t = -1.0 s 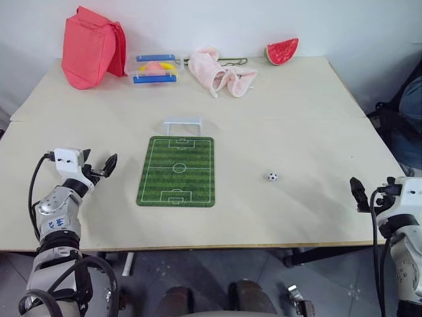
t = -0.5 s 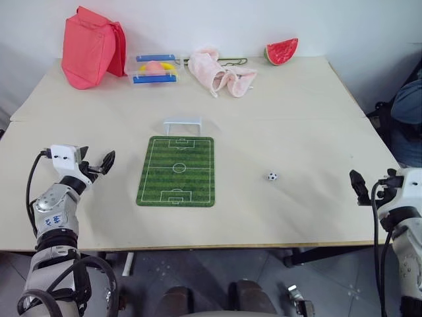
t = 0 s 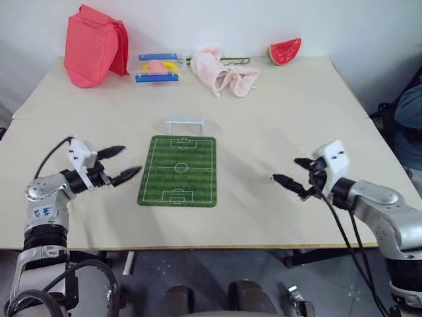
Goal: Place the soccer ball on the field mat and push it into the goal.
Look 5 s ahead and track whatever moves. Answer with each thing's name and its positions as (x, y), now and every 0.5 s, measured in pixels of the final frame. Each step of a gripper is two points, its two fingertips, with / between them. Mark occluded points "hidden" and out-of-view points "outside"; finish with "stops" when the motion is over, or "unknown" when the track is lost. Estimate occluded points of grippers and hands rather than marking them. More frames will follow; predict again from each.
small soccer ball: (272, 176) (272, 176) (270, 177) (226, 183) (182, 190) (165, 193) (167, 194) (169, 194) (169, 194) (176, 167) (184, 139)
green soccer field mat: (179, 171) (177, 170) (177, 170) (175, 170) (172, 171) (170, 171) (170, 171) (170, 171) (170, 171) (177, 156) (179, 155)
white miniature goal: (185, 125) (183, 125) (183, 125) (180, 125) (177, 125) (174, 125) (174, 125) (174, 125) (174, 125) (177, 114) (179, 113)
left gripper: (126, 147)/(142, 167) (140, 172)/(145, 199) (131, 174)/(138, 201) (130, 176)/(137, 203) (129, 178)/(135, 204) (127, 178)/(134, 204) (127, 176)/(134, 201) (129, 172)/(135, 198) (131, 176)/(137, 201) (129, 173)/(134, 199) (119, 161)/(130, 180)
right gripper: (272, 176)/(294, 160) (260, 185)/(274, 168) (261, 181)/(266, 174) (219, 188)/(222, 180) (176, 195)/(178, 186) (158, 201)/(161, 189) (156, 200)/(160, 183) (152, 188)/(158, 168) (158, 207)/(162, 201) (175, 172)/(177, 168) (213, 161)/(221, 151)

